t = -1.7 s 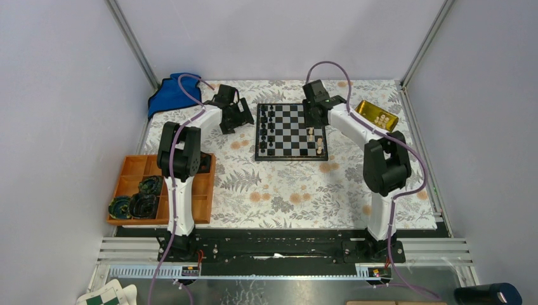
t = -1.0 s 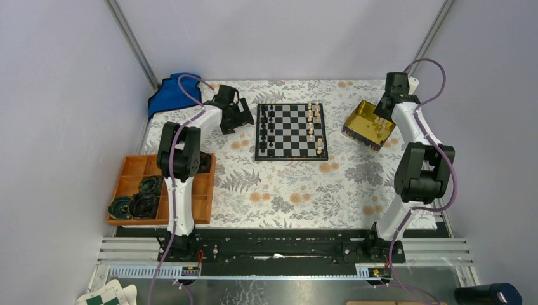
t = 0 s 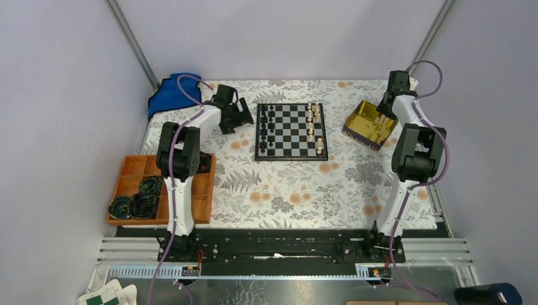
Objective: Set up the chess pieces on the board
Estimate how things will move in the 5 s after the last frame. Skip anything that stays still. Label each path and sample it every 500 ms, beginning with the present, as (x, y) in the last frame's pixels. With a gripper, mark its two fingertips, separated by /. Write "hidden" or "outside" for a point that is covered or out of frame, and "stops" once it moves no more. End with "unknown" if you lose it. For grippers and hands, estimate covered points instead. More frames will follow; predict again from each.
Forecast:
tall cream chess piece: (377, 120) (377, 120) (377, 120) (378, 120) (378, 120) (378, 120) (376, 118) (369, 112) (353, 113) (336, 113) (324, 114)
right gripper: (377, 113)/(385, 118) (377, 113)/(384, 118) (377, 114)/(384, 118) (377, 114)/(384, 118) (377, 114)/(383, 117) (377, 114)/(382, 117) (376, 113)/(381, 116) (368, 107)/(373, 110) (352, 108)/(357, 110) (336, 108)/(341, 110) (323, 109)/(328, 111)

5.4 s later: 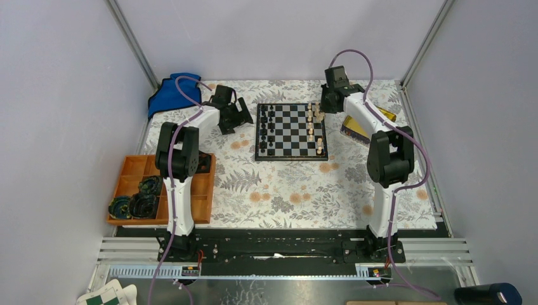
right gripper: (319, 112)/(324, 114) (318, 115)/(323, 116) (317, 116)/(322, 117) (316, 117)/(321, 119) (315, 117)/(321, 119) (314, 117)/(322, 119) (317, 117)/(325, 119) (336, 116)/(344, 119) (355, 115)/(363, 119) (369, 114)/(377, 119) (369, 113)/(377, 118)

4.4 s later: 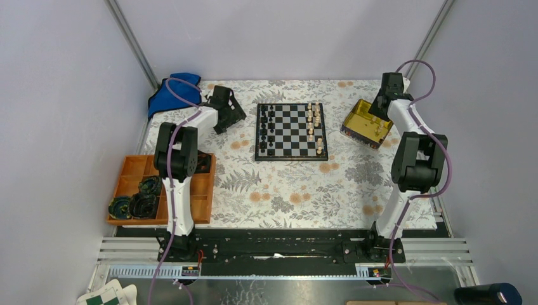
cream chess pawn: (373, 120) (373, 120) (373, 120) (373, 120) (373, 120) (373, 120) (373, 120) (373, 119) (371, 118) (359, 113) (320, 118)
right gripper: (369, 114)/(377, 119) (369, 113)/(377, 119) (368, 113)/(377, 118) (368, 113)/(377, 118) (369, 116)/(376, 120) (369, 118)/(375, 121) (370, 116)/(375, 119) (370, 115)/(375, 118) (370, 114)/(374, 117) (358, 109)/(362, 112) (319, 116)/(323, 117)

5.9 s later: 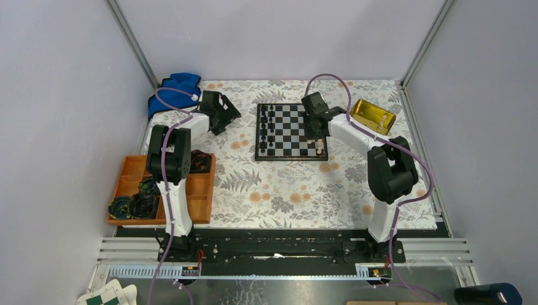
right gripper: (308, 138)/(313, 139) (308, 140)/(313, 141) (308, 141)/(313, 142) (308, 142)/(314, 143) (307, 140)/(314, 141) (318, 126)/(326, 128) (360, 113)/(367, 116) (366, 116)/(373, 120) (372, 119)/(379, 123) (375, 122)/(382, 126) (376, 122)/(382, 126)

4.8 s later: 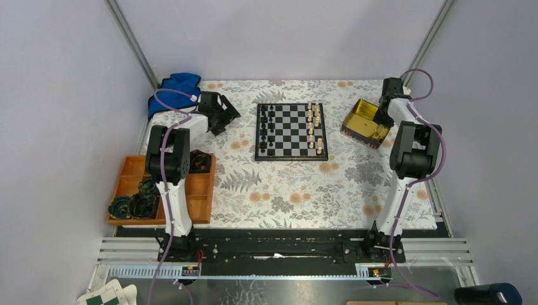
cream chess piece: (381, 126) (379, 127) (379, 127) (379, 125) (380, 118) (340, 116) (323, 124) (318, 129) (318, 135) stops
right gripper: (375, 122)/(382, 126) (376, 123)/(382, 126) (377, 123)/(382, 126) (377, 120)/(382, 122) (377, 113)/(382, 116) (337, 111)/(342, 113) (320, 119)/(325, 121) (316, 125)/(321, 127) (316, 131)/(321, 132) stops

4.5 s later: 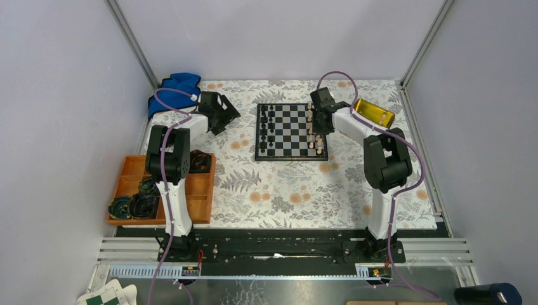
right gripper: (316, 134)/(321, 135) (315, 134)/(322, 135) (331, 124)/(338, 126) (347, 114)/(354, 117) (363, 104)/(370, 108) (368, 107)/(376, 112) (372, 111)/(381, 117) (376, 114)/(383, 119) stops

